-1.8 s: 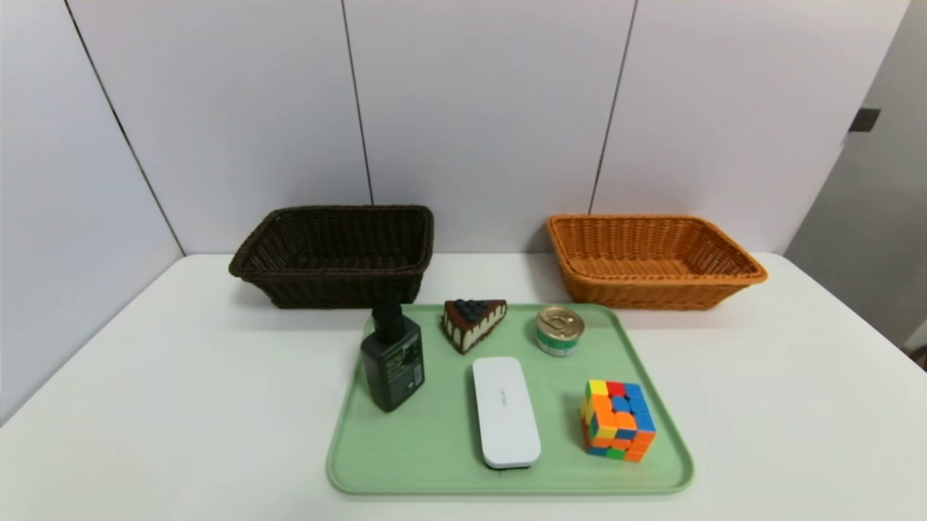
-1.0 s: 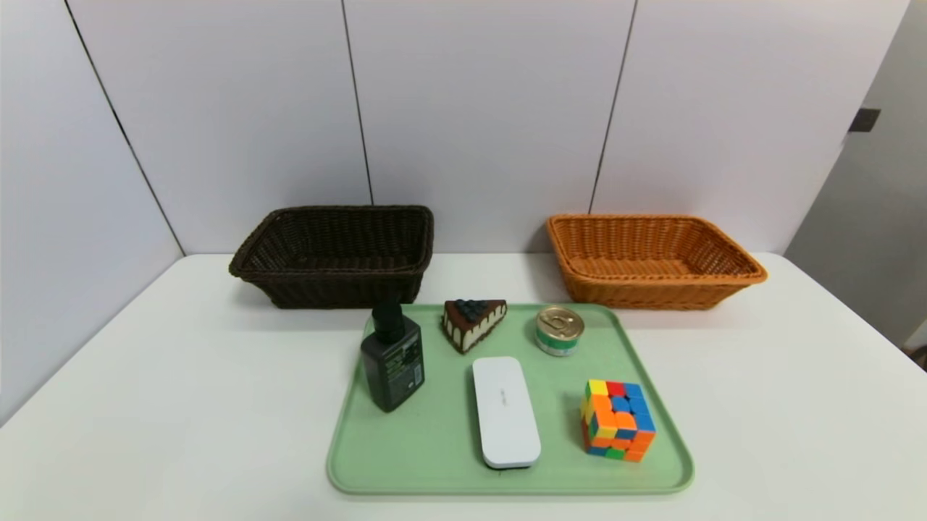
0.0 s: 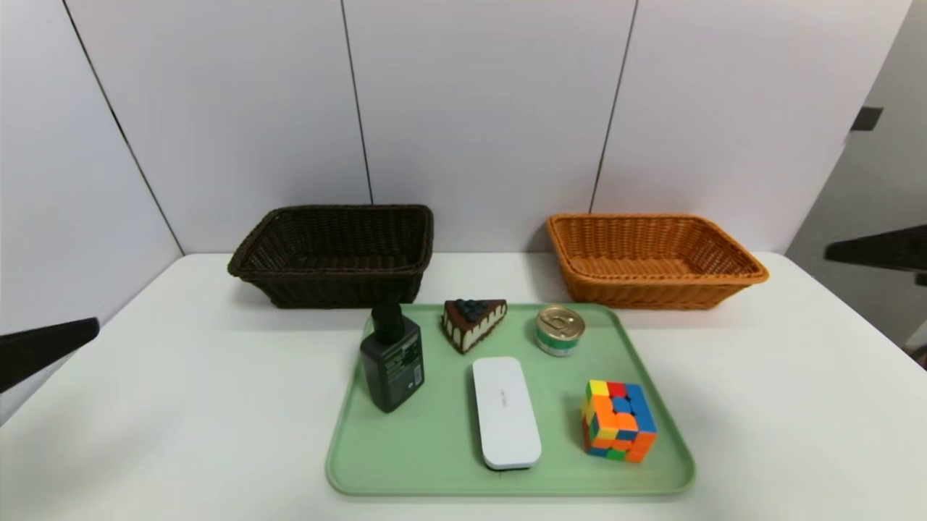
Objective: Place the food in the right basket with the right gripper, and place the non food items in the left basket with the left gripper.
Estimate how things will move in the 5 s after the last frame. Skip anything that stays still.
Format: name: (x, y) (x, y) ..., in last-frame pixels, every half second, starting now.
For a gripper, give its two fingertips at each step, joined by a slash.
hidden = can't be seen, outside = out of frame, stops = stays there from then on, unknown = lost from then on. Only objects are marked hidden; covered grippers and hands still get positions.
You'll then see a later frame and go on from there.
left gripper: (100, 327)/(96, 320) (204, 258)/(129, 250) (253, 268)/(186, 261) (252, 276)/(185, 271) (241, 285)/(161, 279) (232, 291)/(144, 284) (228, 291)/(140, 284) (227, 297)/(138, 289) (223, 301)/(135, 292) (220, 303)/(132, 294) (218, 308)/(130, 299)
right gripper: (824, 252)/(915, 278) (655, 281)/(749, 303) (558, 303)/(647, 321) (532, 323)/(616, 336) (526, 329)/(607, 340) (521, 329)/(600, 340) (516, 327)/(594, 339) (516, 325)/(593, 337) (516, 323)/(592, 336) (524, 325)/(586, 335) (531, 328)/(583, 335)

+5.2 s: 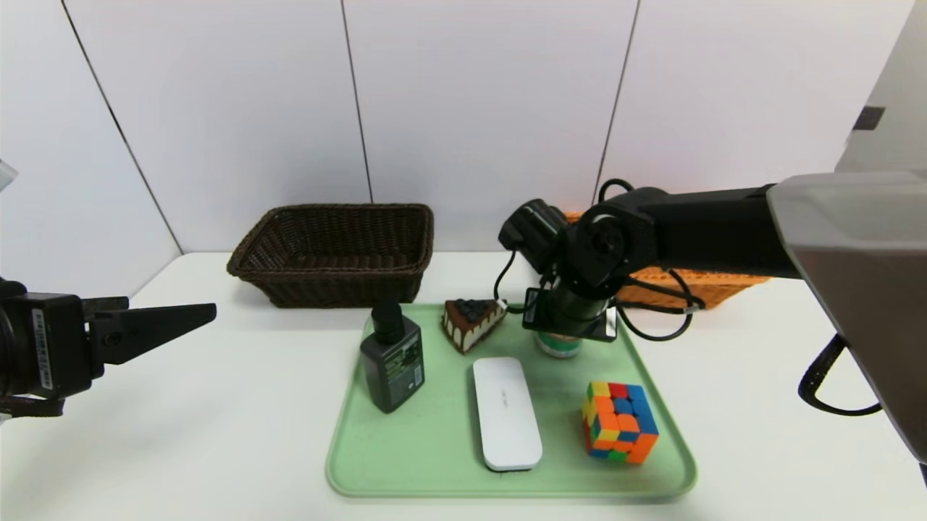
small tin can with green label: (558, 331) (544, 303) (576, 273) (610, 243) (639, 221) (636, 242) (630, 255) stops
left gripper: (217, 311)/(129, 301) (220, 326)/(132, 316) (224, 331)/(137, 320) (228, 336)/(143, 324) (232, 339)/(148, 327) (234, 336)/(150, 325) (238, 332)/(154, 322) (240, 328)/(158, 319) (241, 325)/(162, 317) (236, 337)/(157, 326) (225, 355)/(144, 343)
right gripper: (532, 329)/(584, 336) (517, 296)/(570, 309) (550, 264)/(600, 281) (587, 233)/(632, 254) (617, 210)/(659, 234) (614, 230)/(657, 255) (609, 237)/(654, 265) (614, 210)/(667, 243) (610, 183)/(669, 223) (547, 169)/(604, 227) (499, 220)/(551, 282)

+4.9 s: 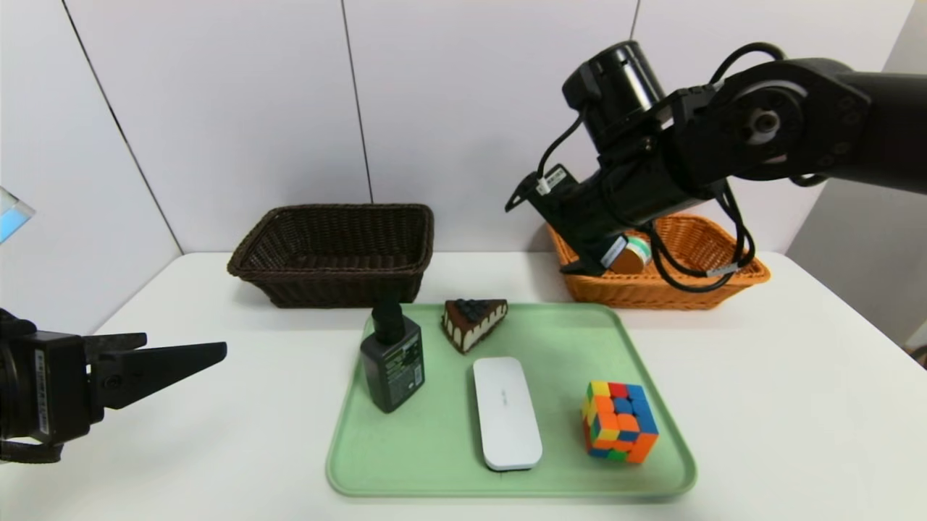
chocolate cake slice: (472, 323) (472, 323) (472, 323) (472, 323) (472, 323) (472, 323) (470, 323) (466, 326) (466, 323) (472, 279) (553, 211)
left gripper: (227, 350)/(146, 339) (218, 369)/(138, 355) stops
right gripper: (505, 208)/(561, 271) (480, 250)/(525, 314) (469, 261)/(512, 323) (459, 270)/(501, 330) (458, 275)/(500, 334) (458, 280)/(498, 337) (462, 290)/(492, 331) (465, 303)/(480, 324) (465, 303)/(478, 319) (472, 258)/(485, 274) (554, 189)/(568, 205)

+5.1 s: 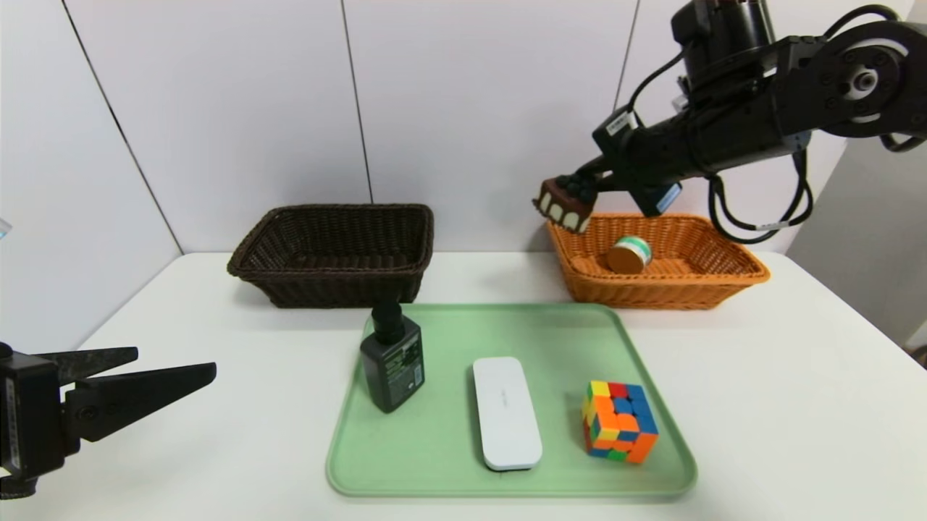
chocolate cake slice: (566, 201) (662, 203) (681, 236) (681, 247) (681, 253) (674, 261) stops
left gripper: (217, 370)/(139, 353) (219, 371)/(141, 353) (219, 372)/(141, 353) (220, 373)/(141, 355) (219, 372)/(141, 355) (216, 363)/(138, 347) (208, 346)/(130, 331) (200, 353)/(121, 337) (187, 365)/(107, 346) (193, 374)/(115, 353) (268, 408)/(196, 372)
right gripper: (568, 179)/(581, 195) (662, 185)/(673, 200) (681, 217)/(692, 233) (680, 230)/(691, 245) (679, 231)/(697, 255) (676, 222)/(707, 261) (674, 206)/(719, 251) (671, 193)/(742, 224) (658, 207)/(750, 223) (674, 270)/(765, 276) (727, 289)/(814, 295)

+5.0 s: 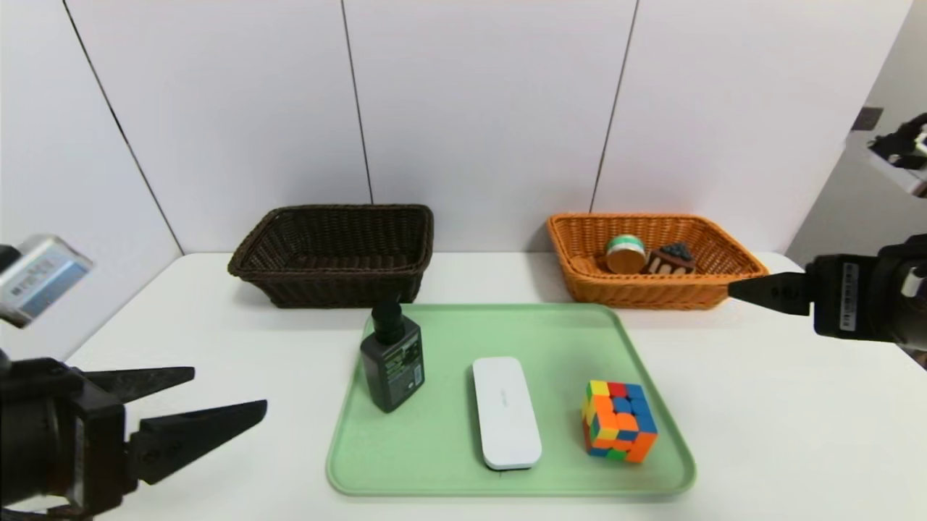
black bottle: (392, 359) (392, 359) (392, 359) (392, 359) (392, 359) (392, 359) (392, 359) (392, 359) (391, 357) (379, 338) (352, 240)
left gripper: (268, 408)/(196, 372) (312, 415)/(246, 373) (357, 421)/(297, 374) (399, 425)/(345, 373) (411, 397)/(356, 343) (427, 374)/(373, 328) (434, 366)/(381, 323) (437, 365)/(386, 323) (423, 352)/(395, 331) (411, 331)/(383, 311) (386, 239)/(351, 223)
right gripper: (727, 289)/(814, 295) (755, 286)/(846, 303) (783, 283)/(877, 311) (810, 279)/(907, 318) (808, 281)/(905, 320) (806, 282)/(903, 321) (801, 285)/(898, 324) (795, 288)/(892, 327) (795, 288)/(892, 327) (795, 285)/(893, 324) (791, 277)/(888, 305)

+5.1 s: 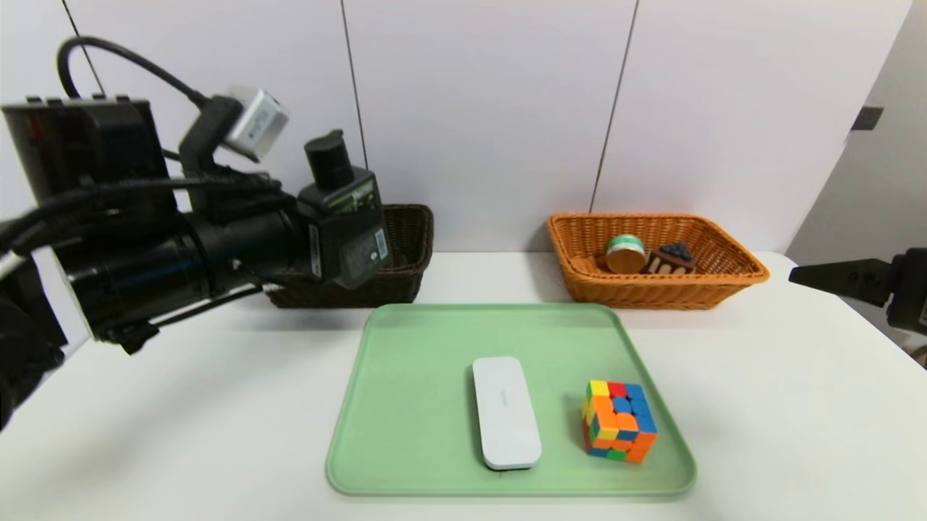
black bottle: (345, 214) (282, 138) (283, 173) (289, 202) (295, 226) (299, 235) (302, 237) (303, 237) (303, 237) hidden hidden
left gripper: (380, 214)/(342, 200) (313, 133)/(279, 128) (309, 168)/(280, 165) (313, 196)/(284, 194) (319, 220)/(287, 217) (330, 201)/(288, 198) (343, 167)/(287, 164) (390, 144)/(324, 143) (450, 221)/(375, 217) (492, 285)/(403, 282) (527, 341)/(422, 342)
right gripper: (789, 275)/(886, 300) (792, 261)/(889, 286) (793, 263)/(888, 285) (790, 259)/(883, 280) (785, 253)/(875, 274) (783, 254)/(873, 275) (782, 258)/(872, 280) (775, 272)/(865, 294) (773, 292)/(861, 314) (770, 303)/(858, 326) (768, 310)/(855, 334)

